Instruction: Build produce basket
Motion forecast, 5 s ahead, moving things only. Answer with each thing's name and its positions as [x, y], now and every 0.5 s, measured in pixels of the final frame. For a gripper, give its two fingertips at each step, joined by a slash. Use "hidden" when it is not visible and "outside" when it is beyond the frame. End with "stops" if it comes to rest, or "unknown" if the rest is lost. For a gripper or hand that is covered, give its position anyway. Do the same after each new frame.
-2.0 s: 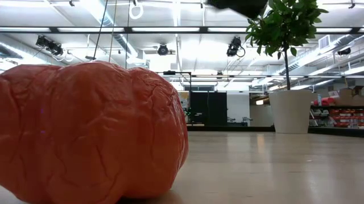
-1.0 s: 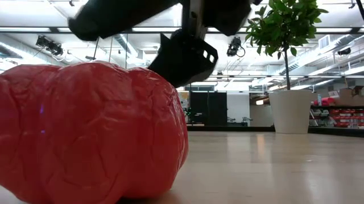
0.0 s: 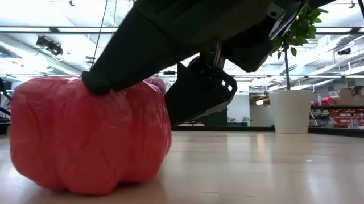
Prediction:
red bell pepper: [90, 135] [76, 126] [84, 94] [136, 69] [141, 62] [142, 67] [140, 77] stops
robot's left gripper: outside outside outside outside outside outside outside outside outside outside outside/[58, 11]
robot's right gripper: [96, 91]/[143, 133] [112, 107]/[142, 133] [95, 63]/[128, 98] [144, 57]/[158, 71] [150, 55]/[159, 66] [146, 56]/[155, 67] [140, 60]/[155, 76] [141, 68]/[159, 83] [140, 51]/[156, 68] [155, 54]/[167, 74] [177, 58]/[185, 83]

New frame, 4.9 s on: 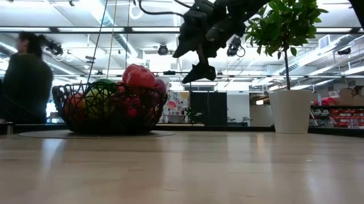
robot's right gripper: [173, 58]/[182, 82] [190, 59]/[198, 84] [186, 37]/[200, 64] [184, 19]/[205, 53] [184, 7]/[209, 45] outside/[215, 35] outside/[218, 12] outside/[221, 9] outside/[223, 9] outside/[221, 11] outside/[222, 9]

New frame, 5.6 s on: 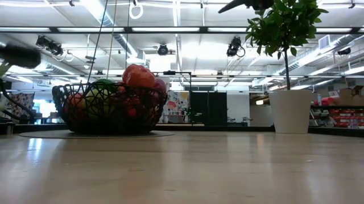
white and green leek: [1, 71] [56, 29] [97, 38] [110, 46] [112, 54] [100, 64] [85, 75] stops
robot's left gripper: outside [71, 38]/[51, 35] [102, 55]/[90, 54] [113, 57]/[104, 57] [121, 63]/[111, 63] [119, 64]/[98, 60] [111, 62]/[92, 57] [103, 61]/[93, 57] [140, 24]/[141, 17] outside outside
robot's right gripper: outside/[219, 13] outside/[211, 7] outside outside outside outside outside outside outside/[238, 13] outside outside

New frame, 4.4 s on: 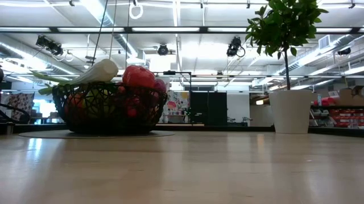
robot's left gripper: outside outside outside outside [92, 9]/[92, 9] [97, 25]/[96, 24] [98, 37]/[98, 37] stops
robot's right gripper: outside outside outside outside outside outside [278, 55]/[278, 56] [280, 76]/[280, 76] stops

